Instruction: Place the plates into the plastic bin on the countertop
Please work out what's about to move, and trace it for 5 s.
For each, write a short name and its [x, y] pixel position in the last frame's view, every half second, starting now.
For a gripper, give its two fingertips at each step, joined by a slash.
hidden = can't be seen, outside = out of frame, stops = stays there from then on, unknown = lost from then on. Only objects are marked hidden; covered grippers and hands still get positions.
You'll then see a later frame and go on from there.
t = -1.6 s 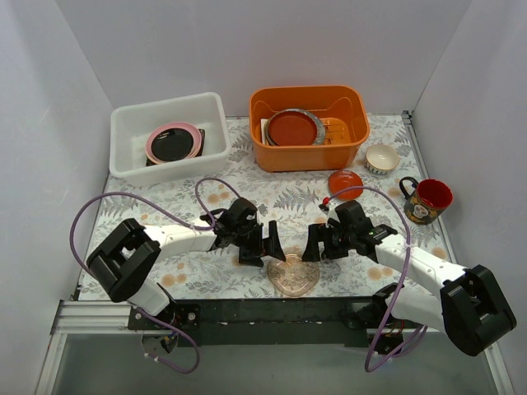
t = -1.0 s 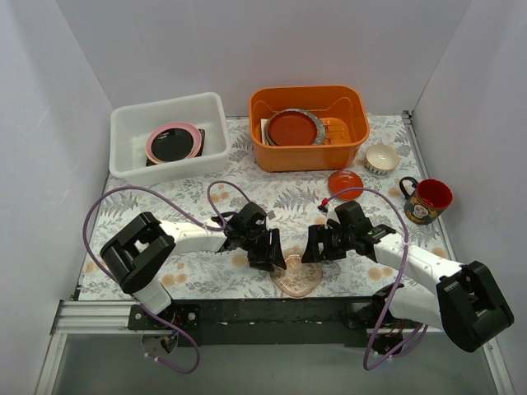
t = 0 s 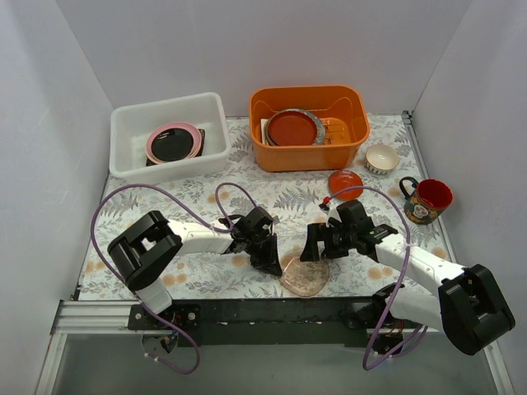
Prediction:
clear glass plate: [304, 274] [290, 253] [276, 219] [261, 169] [237, 138] [202, 126] [175, 119] [166, 130] [170, 141] stops
robot's left gripper: [279, 273]/[280, 273] [266, 263]/[268, 263] [252, 222]/[254, 221] [241, 178]/[242, 177] [219, 143]/[220, 143] [182, 131]/[183, 131] [164, 138]/[165, 137] [156, 148]/[156, 147] [158, 155]/[159, 154] [158, 157]/[161, 151] [153, 158]/[163, 139]

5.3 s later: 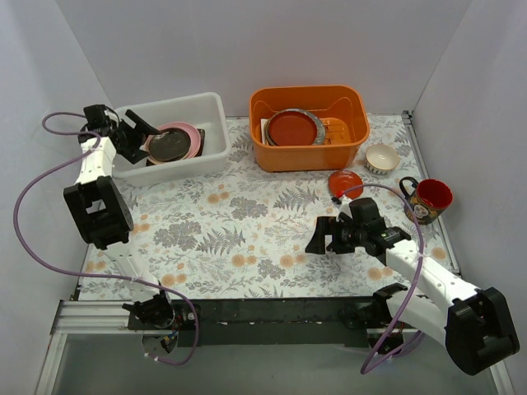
small red saucer: [346, 184] [346, 184] [346, 184] [346, 184] [346, 184] [346, 184] [346, 184] [346, 184] [345, 185] [343, 188] [329, 195]
robot's left gripper: [149, 153]/[161, 133] [140, 142]/[155, 121] [162, 148]/[183, 132] [186, 163]/[208, 150] [190, 165]/[211, 153] [191, 168]/[212, 156] [192, 170]/[212, 160] [191, 171]/[212, 161] [191, 173]/[212, 163] [192, 175]/[212, 165] [197, 185]/[216, 175]
robot's right gripper: [306, 249]/[326, 248] [314, 226]/[334, 232] [334, 208]/[349, 224] [341, 213]/[349, 233] [344, 204]/[348, 223] [344, 195]/[345, 214] [345, 196]/[344, 207] [344, 194]/[343, 201] [343, 197]/[343, 199] [342, 202]/[342, 202] [334, 208]/[334, 208]

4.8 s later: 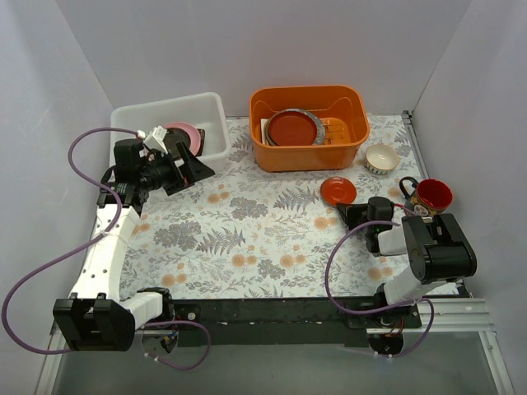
small red saucer: [338, 192] [315, 201] [291, 215] [279, 223] [277, 226] [277, 226] [274, 227] [262, 186] [227, 151] [193, 132] [174, 128]
robot's left gripper: [194, 182]/[214, 171] [209, 193]/[227, 184] [240, 223]/[259, 217] [252, 227]/[268, 222] [263, 229]/[271, 227] [266, 227]/[267, 227] [262, 228]/[264, 227] [256, 190]/[257, 190] [216, 155]/[217, 154] [184, 138]/[185, 137] [164, 133]/[165, 132]
robot's right gripper: [338, 205]/[338, 205] [320, 214]/[320, 214] [298, 226]/[298, 226] [290, 233]/[290, 233] [288, 236]/[288, 236] [287, 234]/[289, 237] [284, 227]/[294, 233] [296, 209]/[315, 211] [324, 210]/[351, 212] [333, 210]/[361, 213] [336, 215]/[363, 218]

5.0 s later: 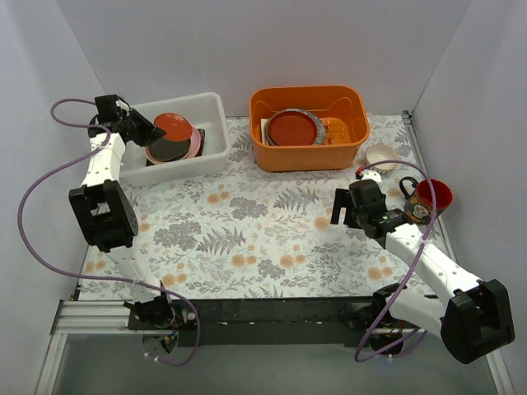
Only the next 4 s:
small red saucer: [173, 128] [168, 137] [169, 141] [169, 143] [169, 143] hidden hidden hidden [169, 143]
robot's left gripper: [163, 134]/[164, 132] [160, 143]/[161, 141] [159, 147]/[160, 145] [154, 154]/[166, 136] [151, 149]/[166, 128] [159, 119]/[178, 103] [194, 141]/[217, 133] [201, 184]/[228, 181] [192, 203]/[220, 199]

